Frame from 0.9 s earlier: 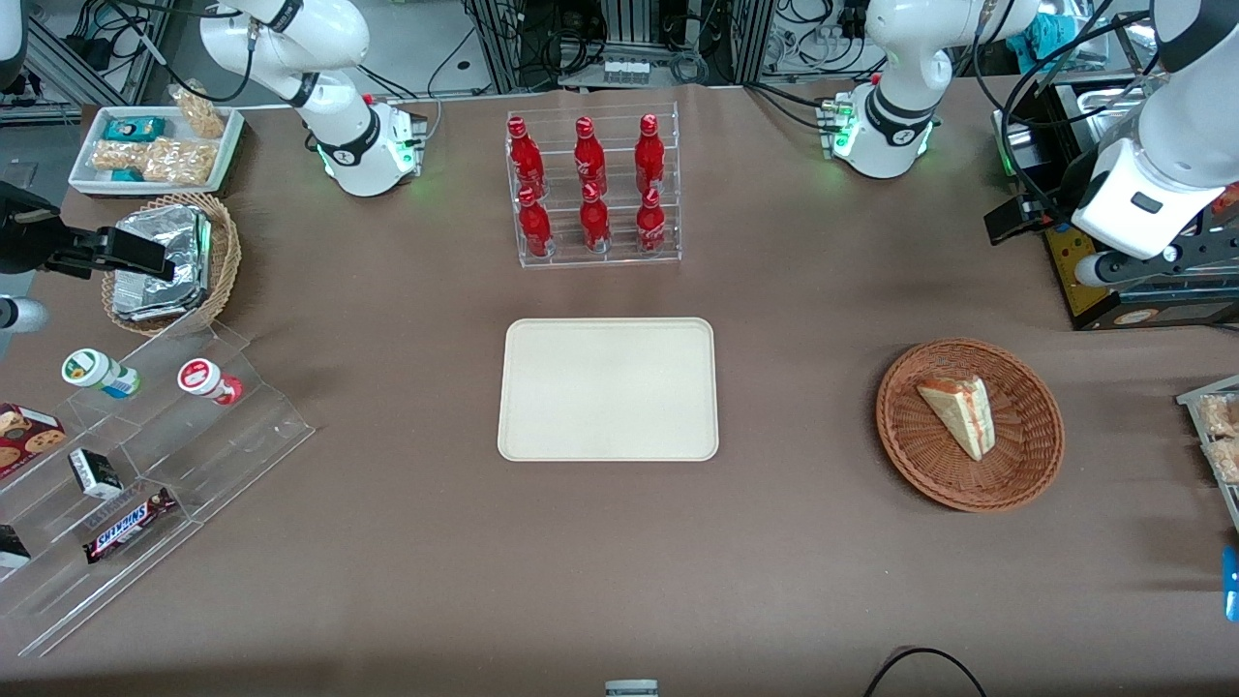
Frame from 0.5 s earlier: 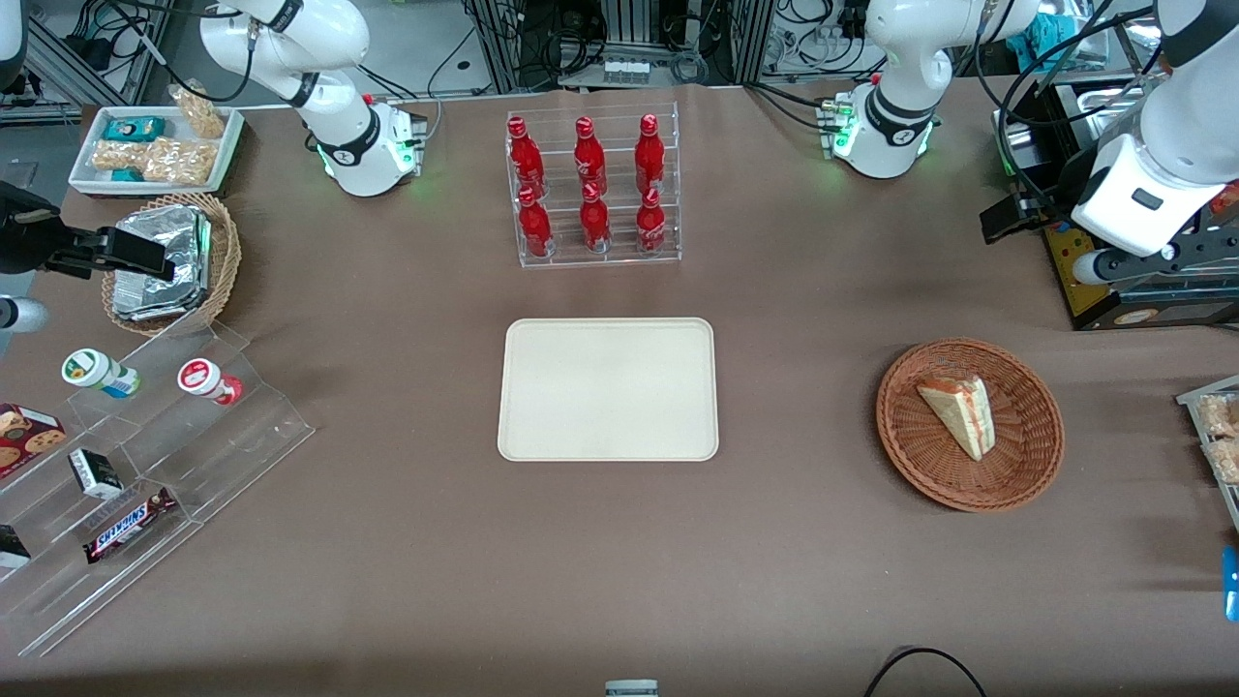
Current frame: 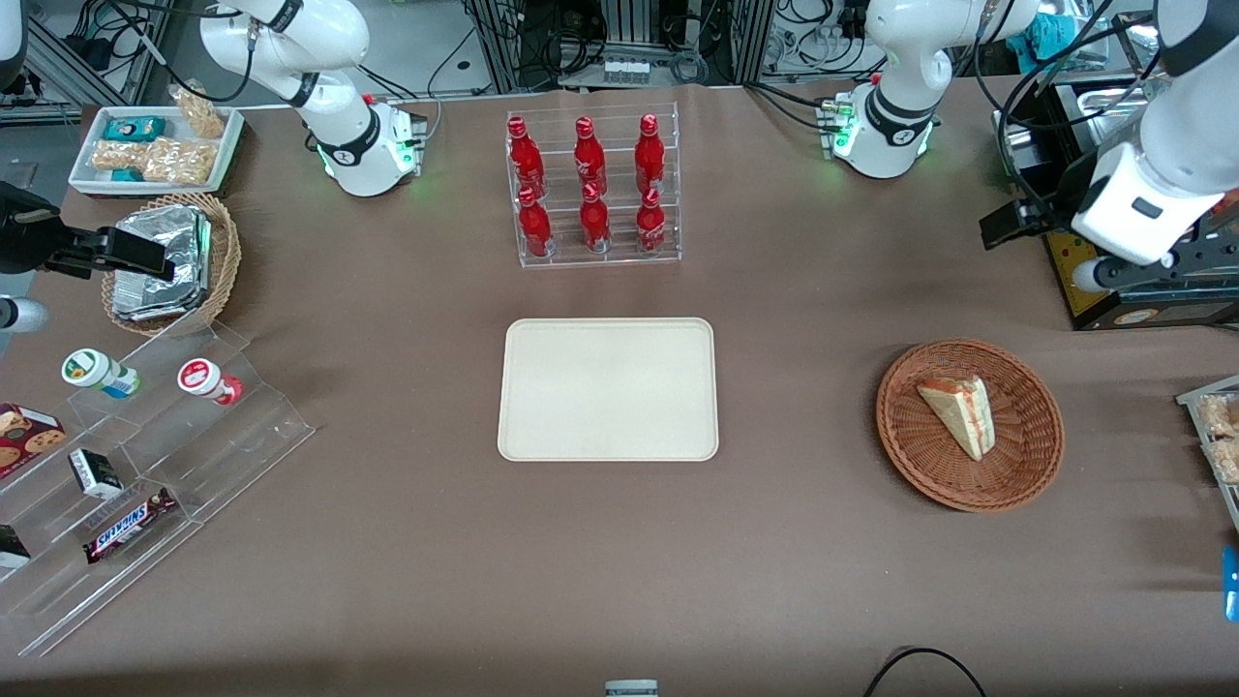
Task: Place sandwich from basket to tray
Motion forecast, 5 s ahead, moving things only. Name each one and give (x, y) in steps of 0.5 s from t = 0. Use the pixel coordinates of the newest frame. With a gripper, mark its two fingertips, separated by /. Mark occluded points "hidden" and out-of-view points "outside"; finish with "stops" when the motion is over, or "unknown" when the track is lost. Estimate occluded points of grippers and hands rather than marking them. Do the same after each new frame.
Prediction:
triangular sandwich: (962, 412) (962, 412) (962, 412) (962, 412) (962, 412) (964, 414) (870, 407) (772, 398) (709, 390) (655, 382) (612, 376)
gripper: (989, 241)/(1065, 225) (983, 300)/(1052, 280) (974, 370)/(1028, 349) (955, 406)/(999, 380) (935, 410)/(976, 385) (947, 407)/(966, 395) (908, 394)/(921, 390) (769, 365)/(780, 364) (660, 353)/(672, 352) (605, 349)/(621, 348) (592, 353)/(632, 349)

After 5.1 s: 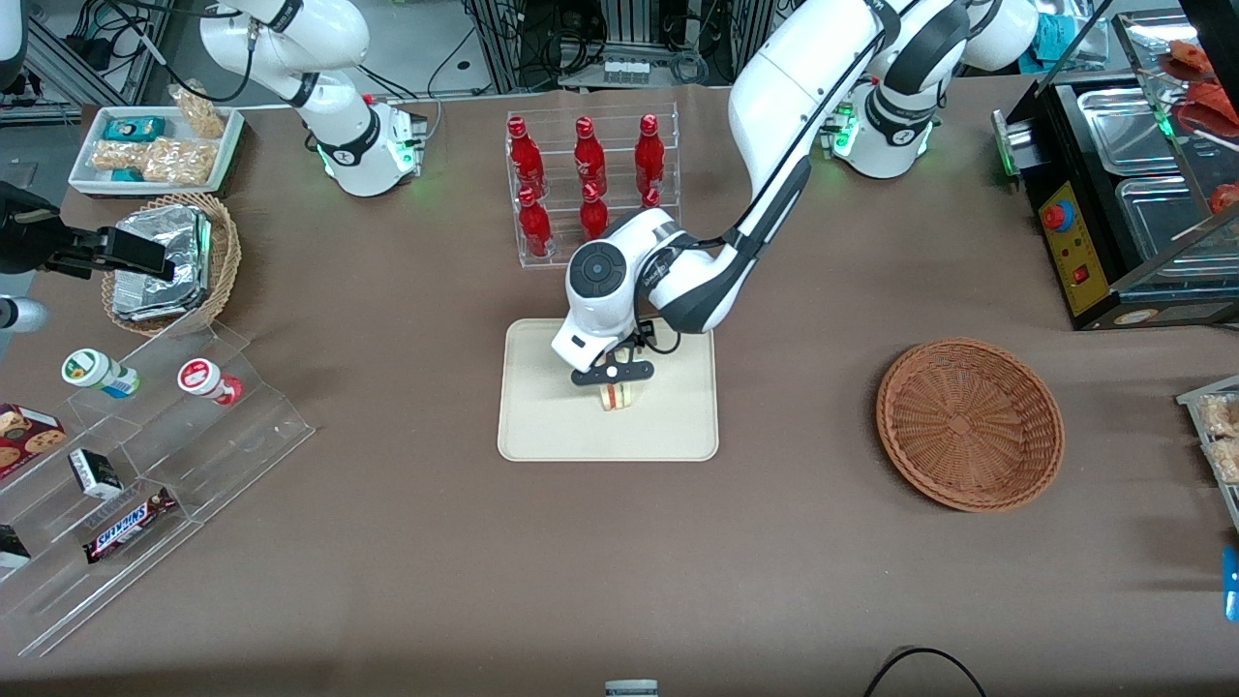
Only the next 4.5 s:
gripper: (589, 354)/(636, 349) (606, 367)/(657, 357) (726, 333)/(789, 319) (927, 261)/(1002, 253) (995, 225)/(1073, 219) (1042, 204)/(1120, 195) (1026, 204)/(1104, 196) (1026, 207)/(1104, 200) (1027, 215)/(1105, 209) (1032, 221)/(1111, 216)

